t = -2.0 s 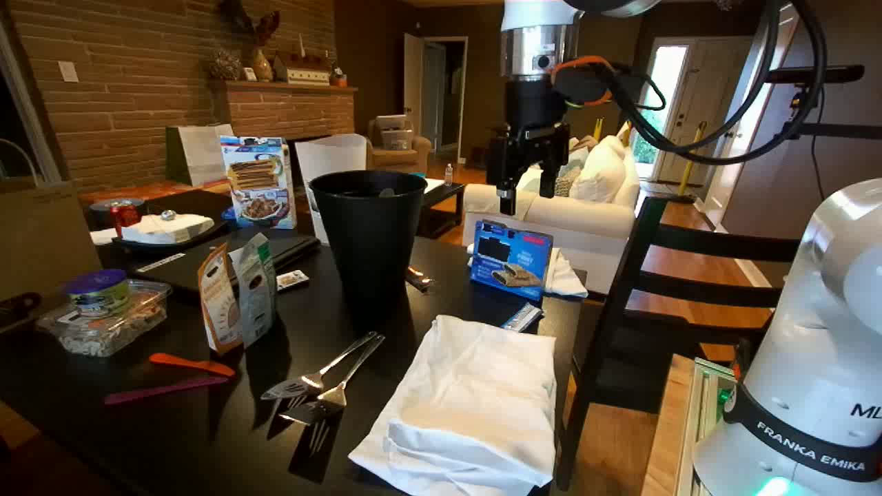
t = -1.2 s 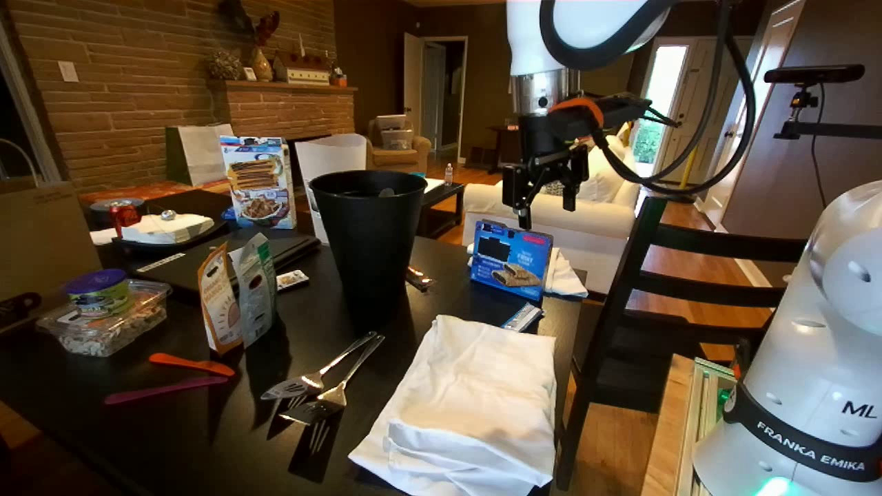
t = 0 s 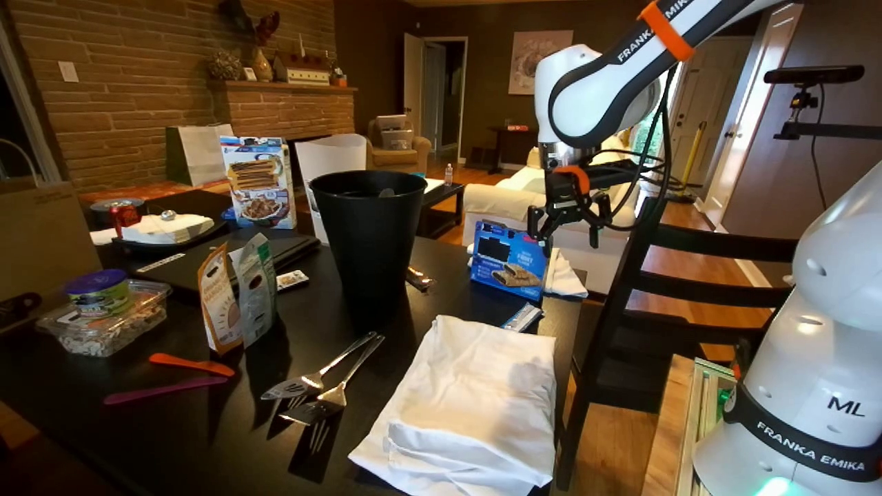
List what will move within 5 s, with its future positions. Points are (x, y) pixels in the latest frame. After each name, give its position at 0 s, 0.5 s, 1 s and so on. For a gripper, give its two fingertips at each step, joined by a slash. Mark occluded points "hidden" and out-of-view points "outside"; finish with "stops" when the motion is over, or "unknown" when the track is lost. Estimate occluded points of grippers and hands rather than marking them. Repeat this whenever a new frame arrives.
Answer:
wrapped snack bar: (521, 320) (521, 320) (521, 320) (521, 320) (521, 320) (521, 320) (521, 320) (519, 319) (516, 317) (512, 303) (504, 266)
gripper: (591, 245)/(548, 254) (559, 260)/(519, 262) (557, 277)/(521, 280) (561, 284)/(525, 287) (558, 294)/(522, 297) (550, 296)/(515, 298) (542, 303)/(513, 305) (525, 305)/(514, 306) (519, 304)/(518, 304) (514, 296)/(514, 296) (506, 255)/(505, 255)

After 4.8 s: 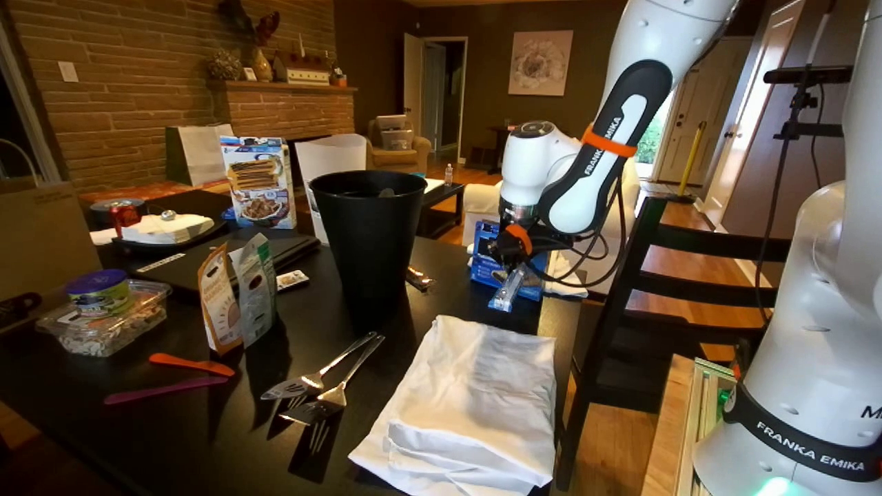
wrapped snack bar: (509, 288) (498, 233) (501, 191) (512, 185) (521, 196) (525, 207) (524, 219) (521, 226) (519, 233) hidden hidden
gripper: (511, 273)/(510, 273) (499, 219)/(498, 219) (498, 164)/(497, 164) (513, 153)/(512, 153) (524, 163)/(524, 163) (527, 173)/(526, 174) (527, 182)/(526, 183) (524, 191)/(524, 192) (523, 197)/(522, 198) (521, 202)/(520, 202) (522, 202)/(514, 208)

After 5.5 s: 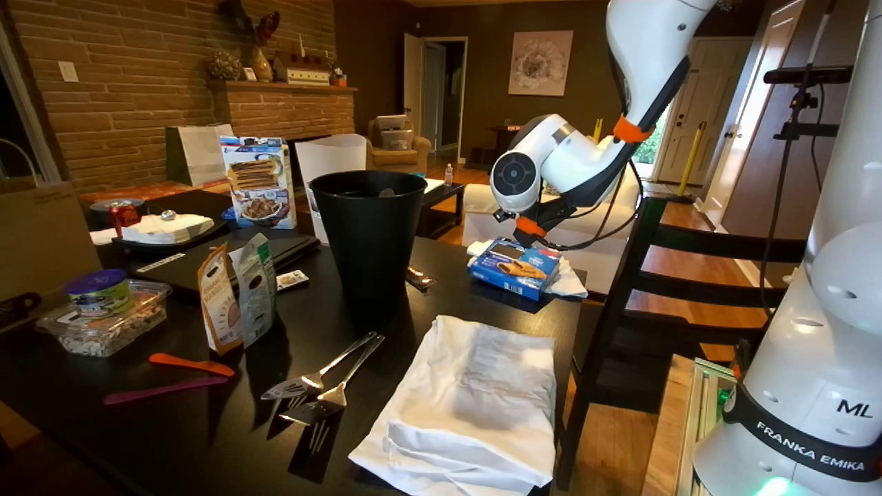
gripper: (519, 205)/(515, 208) (535, 205)/(518, 216) (541, 201)/(517, 216) (546, 204)/(518, 220) (545, 232)/(519, 244) (538, 222)/(513, 231) (548, 222)/(525, 233) (545, 235)/(522, 240) (545, 238)/(528, 239) (532, 245)/(517, 244) (520, 247)/(514, 246)

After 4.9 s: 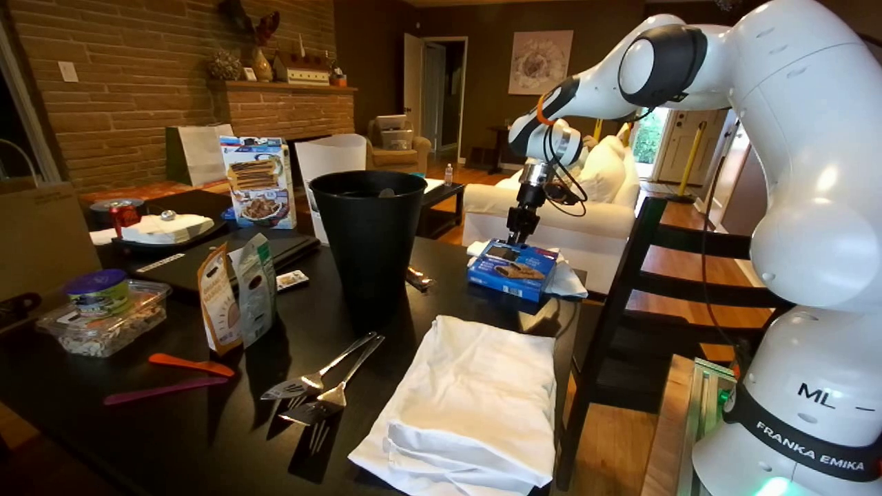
blue snack bar box: (513, 269) (511, 269) (510, 269) (506, 258) (506, 259) (505, 258) (503, 258) (505, 256) (505, 254) stops
gripper: (522, 247)/(513, 245) (517, 249)/(517, 248) (515, 244)/(515, 244) (510, 228)/(510, 228) (509, 228)/(508, 228) (507, 228)/(506, 228) (505, 226)/(505, 226) (505, 226)/(505, 226) (504, 220)/(504, 220) (498, 222)/(498, 222) (496, 219)/(496, 220)

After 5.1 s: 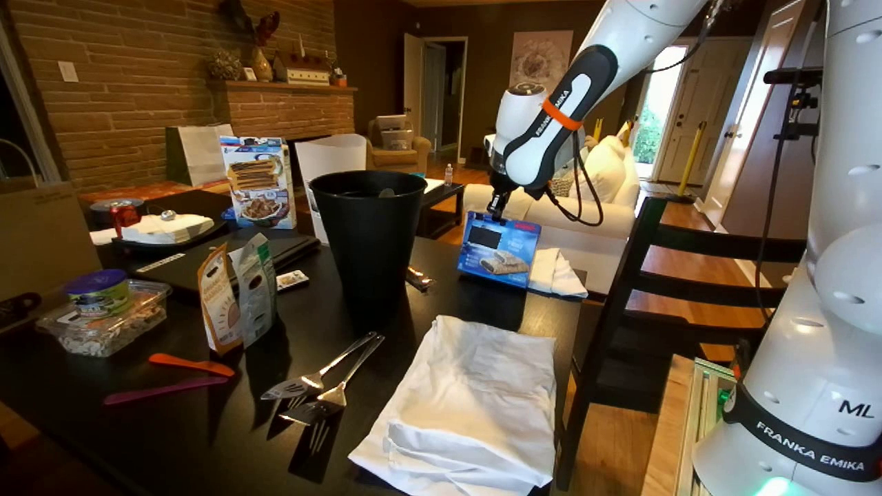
gripper: (496, 219)/(496, 219) (495, 220)/(495, 220) (492, 223)/(492, 223) (491, 223)/(491, 224) (491, 225)/(491, 225) (490, 225)/(490, 225) (490, 224)/(489, 226) (492, 217)/(486, 233) (496, 211)/(485, 238) (500, 211)/(487, 237) (506, 211)/(490, 232)

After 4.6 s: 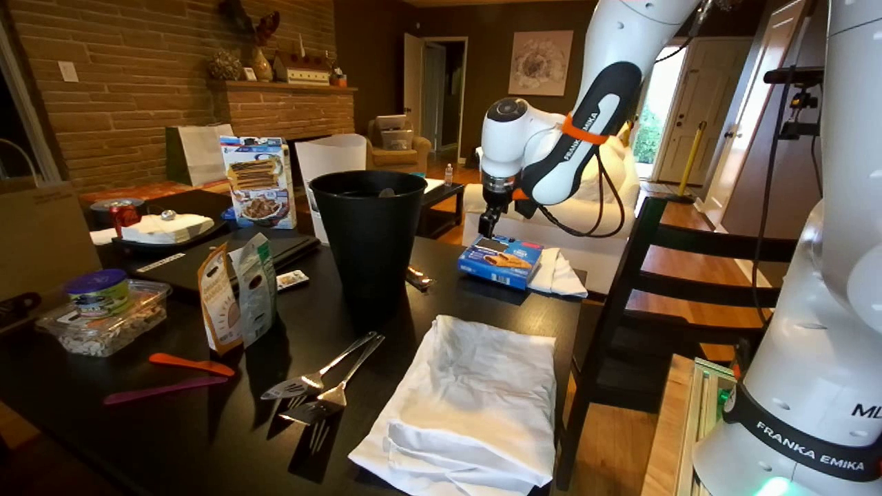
gripper: (502, 212)/(488, 236) (506, 211)/(489, 232) (514, 217)/(494, 233) (527, 214)/(510, 226) (521, 229)/(505, 235) (517, 237)/(501, 240) (512, 243)/(502, 244) (505, 241)/(505, 242) (498, 233)/(498, 233) (492, 229)/(491, 229) (493, 237)/(493, 237)

